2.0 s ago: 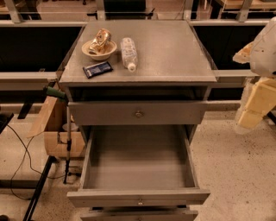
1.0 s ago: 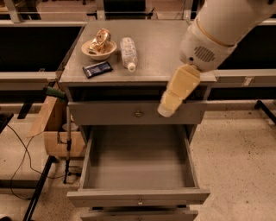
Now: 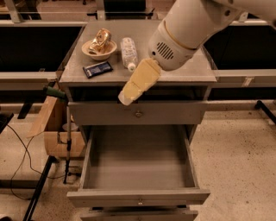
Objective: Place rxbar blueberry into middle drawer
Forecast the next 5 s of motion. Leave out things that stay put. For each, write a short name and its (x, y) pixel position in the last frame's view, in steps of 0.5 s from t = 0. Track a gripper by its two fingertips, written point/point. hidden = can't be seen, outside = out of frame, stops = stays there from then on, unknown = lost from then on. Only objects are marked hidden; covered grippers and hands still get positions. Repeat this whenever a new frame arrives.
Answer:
robot gripper with yellow fingers: (124, 101)/(152, 48) (101, 91)/(129, 45) (77, 81)/(100, 43) (62, 80)/(83, 48) (61, 81)/(84, 48) (68, 77)/(88, 48) (76, 73)/(94, 47) (80, 73)/(97, 49) (83, 74)/(100, 50) (85, 76)/(103, 52) (87, 77)/(105, 54)

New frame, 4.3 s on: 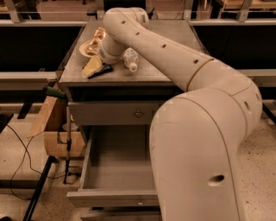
blue rxbar snack bar: (98, 70) (98, 70) (98, 70) (98, 70) (98, 70) (98, 70) (99, 68) (100, 67) (98, 69) (96, 73) (92, 76)
robot gripper with yellow fingers: (85, 76)/(103, 52) (86, 77)/(104, 54) (85, 76)/(103, 55) (82, 75)/(100, 55) (80, 76)/(98, 56) (81, 77)/(96, 57) (85, 75)/(96, 60) (90, 72)/(95, 63) (90, 75)/(93, 67) (88, 79)/(91, 71) (84, 82)/(86, 74)

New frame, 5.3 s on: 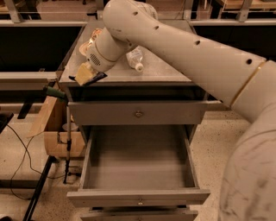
blue rxbar snack bar: (88, 77) (85, 86) (81, 101) (81, 103) (82, 115) (83, 128) (82, 140) (89, 150) (95, 157) (101, 165) (103, 170)
robot gripper with yellow fingers: (80, 84)/(82, 76) (78, 94)/(78, 85) (76, 108)/(71, 101) (76, 110)/(71, 103) (78, 123)/(73, 115) (81, 137)/(76, 130) (81, 148)/(76, 142) (88, 158)/(83, 152) (94, 164)/(89, 159) (100, 170)/(95, 166) (100, 176)/(95, 173)

